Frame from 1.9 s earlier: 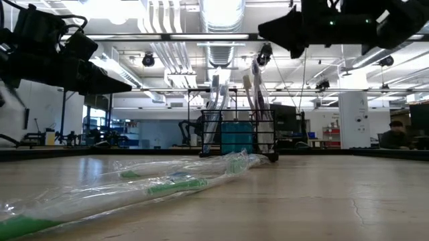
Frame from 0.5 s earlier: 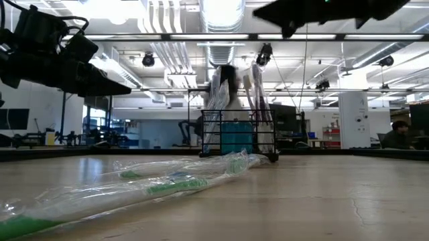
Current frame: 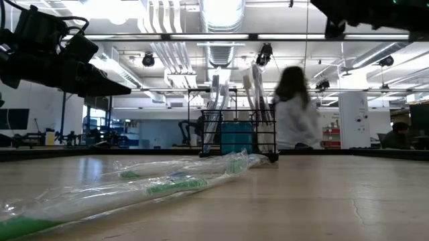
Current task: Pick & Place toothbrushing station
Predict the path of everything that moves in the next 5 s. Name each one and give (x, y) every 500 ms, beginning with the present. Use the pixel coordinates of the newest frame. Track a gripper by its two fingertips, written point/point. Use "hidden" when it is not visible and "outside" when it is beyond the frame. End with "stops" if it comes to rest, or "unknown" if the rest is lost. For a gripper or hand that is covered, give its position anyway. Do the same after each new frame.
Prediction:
robot's left gripper: (129, 86)/(129, 86) (129, 86)/(129, 86) (130, 81)/(130, 81) (148, 39)/(148, 39) (191, 65)/(192, 63) (200, 117)/(206, 111) (205, 141)/(212, 145) (202, 143)/(209, 147) (206, 144)/(213, 146) (204, 153)/(211, 157) (194, 162)/(199, 167)
robot's right gripper: outside (322, 31)/(322, 31) (320, 39)/(320, 39) (319, 38)/(319, 38) (317, 44)/(317, 44) stops

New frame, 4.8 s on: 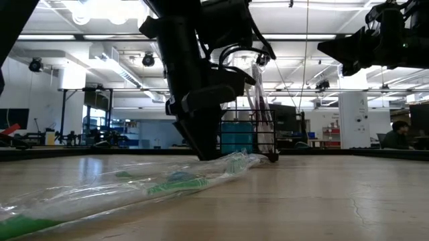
wrapped green toothbrush: (173, 169) (166, 167) (158, 165) (158, 165) (158, 165) (158, 165) (159, 130) (159, 88) (149, 50) (107, 40) (107, 41)
robot's left gripper: (203, 155)/(211, 158) (180, 167)/(184, 173) (185, 160)/(189, 166) (193, 140)/(200, 142) (189, 149)/(199, 153) (184, 169)/(190, 177) (184, 176)/(185, 178) (191, 139)/(191, 139) (167, 19)/(167, 18) (114, 13)/(114, 13) (112, 26)/(112, 26)

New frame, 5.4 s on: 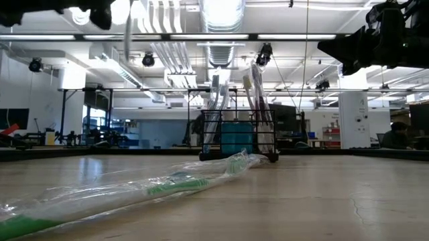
wrapped green toothbrush: (130, 13) (201, 32) (209, 62) (217, 92) (217, 107) (218, 109) (216, 109) (213, 110) (213, 110) (214, 110) (217, 110)
robot's left gripper: outside (201, 9)/(201, 9) (226, 42)/(226, 42) (219, 65)/(219, 65) (224, 82)/(224, 82) (225, 86)/(225, 86) (215, 82)/(215, 82) (213, 88)/(213, 88) (212, 96)/(213, 95) (212, 96)/(213, 92) (209, 83)/(210, 76)

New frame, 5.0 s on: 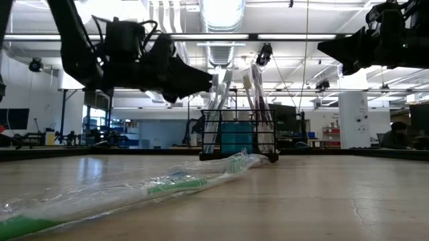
wrapped green toothbrush: (126, 195) (126, 195) (126, 195) (126, 195) (127, 194) (133, 190) (134, 189) (127, 188) (99, 186) (106, 177) (112, 178)
wrapped blue toothbrush: (217, 169) (217, 169) (217, 169) (217, 169) (217, 169) (218, 169) (220, 168) (222, 168) (221, 170) (233, 173) (234, 174)
robot's left gripper: (209, 83)/(210, 76) (189, 37)/(188, 35) (190, 36)/(189, 35) (202, 93)/(203, 75) (212, 157)/(231, 150) (208, 126)/(227, 116) (189, 156)/(204, 161) (187, 175)/(186, 185) (169, 175)/(156, 179) (149, 177)/(143, 178) (161, 162)/(157, 163)
robot's right gripper: (317, 46)/(317, 47) (317, 46)/(317, 47) (317, 47)/(317, 47) (316, 63)/(316, 63) (317, 66)/(317, 66) (316, 62)/(316, 62) stops

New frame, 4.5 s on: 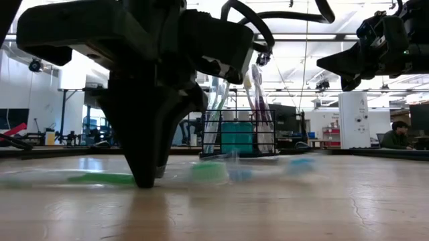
wrapped green toothbrush: (106, 177) (112, 178) (118, 178) (125, 179) (163, 84) (132, 2) (101, 42) (95, 46) (105, 17) (158, 14) (208, 53)
robot's left gripper: (149, 177)/(143, 178) (161, 162)/(157, 163) (165, 165)/(154, 166) (165, 183)/(159, 185) (185, 74)/(184, 74) outside (98, 15)/(98, 15) (92, 29)/(92, 29) outside outside (209, 31)/(209, 31)
robot's right gripper: (316, 62)/(316, 62) (316, 62)/(316, 62) (316, 62)/(316, 62) (316, 62)/(316, 62) (316, 62)/(316, 62) (316, 63)/(316, 63) (316, 66)/(316, 66) (314, 58)/(314, 58) (314, 50)/(314, 50) stops

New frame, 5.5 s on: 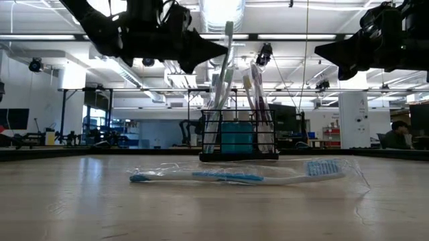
wrapped green toothbrush: (222, 72) (219, 85) (219, 106) (218, 107) (217, 107) (217, 106) (218, 101) (219, 105) stops
robot's left gripper: (224, 48)/(224, 48) (220, 62)/(220, 62) (220, 85)/(220, 85) (220, 99)/(220, 99) (214, 101)/(214, 101) (213, 106)/(213, 105) (213, 104)/(214, 101) (211, 90)/(211, 86) (206, 69)/(206, 63) (181, 22)/(177, 16) (163, 7)/(162, 7)

